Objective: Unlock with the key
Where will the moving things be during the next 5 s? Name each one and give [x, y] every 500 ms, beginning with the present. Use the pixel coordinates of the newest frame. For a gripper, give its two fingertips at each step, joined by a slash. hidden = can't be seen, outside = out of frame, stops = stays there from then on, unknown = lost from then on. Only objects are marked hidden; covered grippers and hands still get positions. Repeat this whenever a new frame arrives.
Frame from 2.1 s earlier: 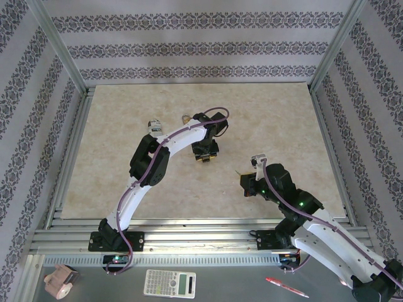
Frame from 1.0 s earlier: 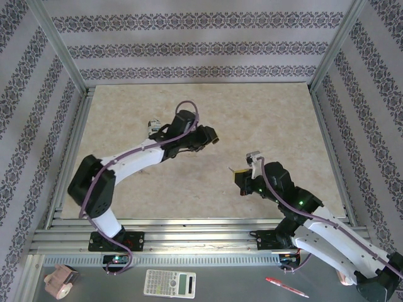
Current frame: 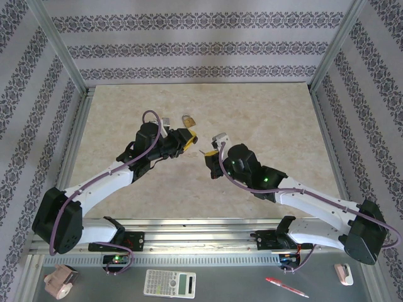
silver key with ring: [204, 154] [202, 152] [200, 151] [200, 150] [200, 147] [200, 149] [198, 152] stops
robot's left gripper: [192, 139]/[194, 135] [191, 141]/[192, 138] [190, 143]/[192, 139] [190, 144]/[192, 140] stops
robot's right gripper: [206, 155]/[206, 155] [204, 153]/[204, 153] [201, 152]/[202, 152] [200, 152]/[201, 152] [200, 149]/[201, 149] [201, 152]/[201, 151] [199, 154]/[199, 154] stops

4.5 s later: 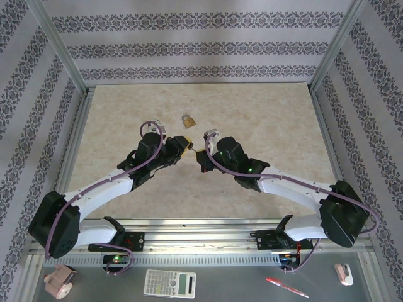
small black padlock: [188, 145] [189, 143] [190, 142] [190, 143] [191, 141] [191, 138] [192, 137] [195, 138] [198, 138] stops
silver key with ring: [196, 152] [197, 150] [198, 148] [198, 149] [198, 147] [198, 144] [200, 144] [203, 145] stops
robot's left gripper: [188, 145]/[190, 142] [189, 146]/[191, 143] [189, 142]/[191, 139] [189, 143]/[191, 140] [191, 142]/[193, 138] [190, 140]/[192, 136] [190, 138]/[191, 135] [197, 140]/[198, 137] [198, 138]/[199, 135] stops
robot's right gripper: [196, 153]/[197, 153] [197, 153]/[198, 153] [198, 149]/[198, 149] [198, 150]/[198, 150] [198, 149]/[198, 149] [198, 146]/[198, 146] [197, 145]/[198, 145] [203, 147]/[203, 147] [204, 146]/[205, 146] [204, 145]/[204, 145] [201, 148]/[201, 148]

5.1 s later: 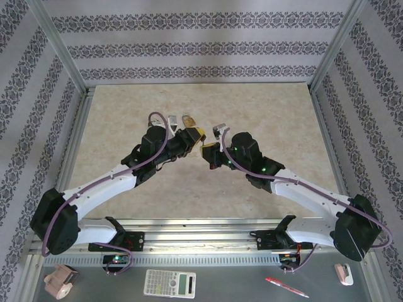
small black padlock: [201, 137] hidden hidden hidden [178, 163] [178, 151] [177, 153] [176, 154] stops
silver key with ring: [203, 145] [203, 154] [203, 164] [205, 166] [204, 166] [198, 164] [191, 161] [187, 159] [185, 159] [184, 159] [182, 159]
robot's left gripper: [201, 137]/[203, 134] [201, 144]/[203, 142] [171, 171]/[175, 169] [172, 173]/[176, 172] [179, 164]/[181, 161] [178, 149]/[178, 145] [176, 154]/[176, 150] stops
robot's right gripper: [200, 149]/[200, 149] [201, 152]/[201, 152] [206, 164]/[206, 164] [206, 168]/[206, 167] [207, 164]/[207, 164] [201, 163]/[201, 162] [193, 160]/[193, 160] [187, 159]/[187, 159] stops

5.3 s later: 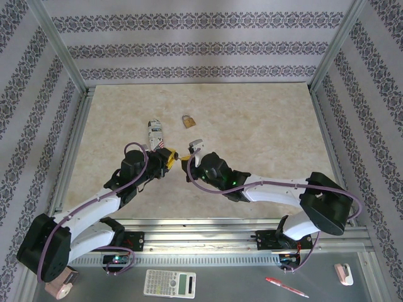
small black padlock: [174, 156] [177, 152] [180, 148] [183, 149] [186, 158] [189, 167] [190, 171] stops
silver key with ring: [180, 159] [183, 154] [185, 150] [188, 151] [193, 160] [197, 169] [199, 173] stops
robot's left gripper: [174, 156]/[174, 153] [176, 157]/[176, 153] [178, 152]/[178, 149] [183, 142]/[183, 140] [186, 143]/[187, 141] [187, 145]/[187, 145] [174, 157]/[183, 155] [139, 155]/[158, 150] [140, 146]/[159, 144] [138, 152]/[152, 152] [129, 171]/[137, 169]
robot's right gripper: [182, 160]/[182, 160] [182, 159]/[182, 159] [184, 153]/[184, 153] [190, 143]/[190, 143] [195, 144]/[195, 144] [205, 149]/[209, 148] [211, 157]/[225, 156] [213, 172]/[232, 166] [221, 170]/[242, 166] [215, 160]/[235, 156] [212, 161]/[231, 157]

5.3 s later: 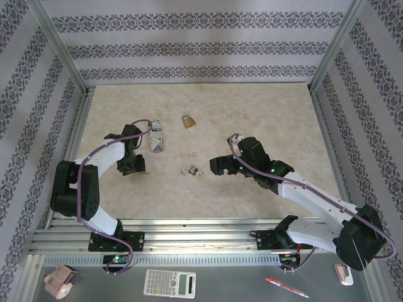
small silver key: [144, 172] [144, 172] [144, 172] [147, 169] [152, 166] [160, 158] [169, 155] [177, 155] stops
robot's left gripper: [132, 173]/[140, 171] [134, 173]/[141, 172] [136, 173]/[141, 172] [143, 171]/[143, 171] [152, 164]/[152, 164] [160, 155]/[160, 155] [171, 154]/[171, 154] [177, 155]/[177, 155] [178, 155]/[178, 155] [178, 154]/[178, 154] [176, 158]/[177, 157]
robot's right gripper: [212, 162]/[232, 157] [213, 162]/[232, 158] [212, 162]/[232, 158] [208, 163]/[227, 158] [193, 166]/[210, 162] [179, 171]/[189, 163] [178, 171]/[185, 158] [178, 166]/[184, 155] [177, 161]/[182, 151] [177, 159]/[180, 153] [178, 157]/[179, 157]

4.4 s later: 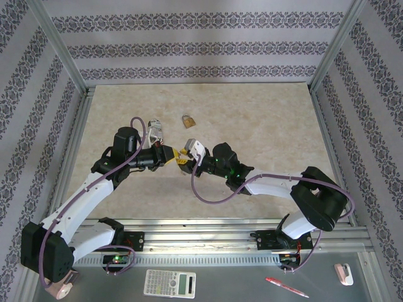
small silver key: [178, 154] [178, 154] [181, 150] [184, 150] [186, 150] [185, 144] [183, 140] [181, 139] [180, 140] stops
robot's left gripper: [178, 154]/[178, 154] [178, 157]/[178, 157] [171, 160]/[177, 150] [180, 152]/[181, 144] [182, 151]/[183, 144] [178, 154]/[180, 142] [179, 152]/[180, 144] [179, 142]/[179, 137] [180, 141]/[180, 139] stops
robot's right gripper: [177, 159]/[181, 152] [178, 157]/[179, 156] [184, 151]/[184, 150] [185, 150]/[185, 150] [184, 153]/[185, 152] [186, 141]/[186, 141] [186, 134]/[185, 134] [183, 135]/[183, 134] [182, 134]/[182, 134] [182, 135]/[182, 135] [184, 140]/[181, 133]

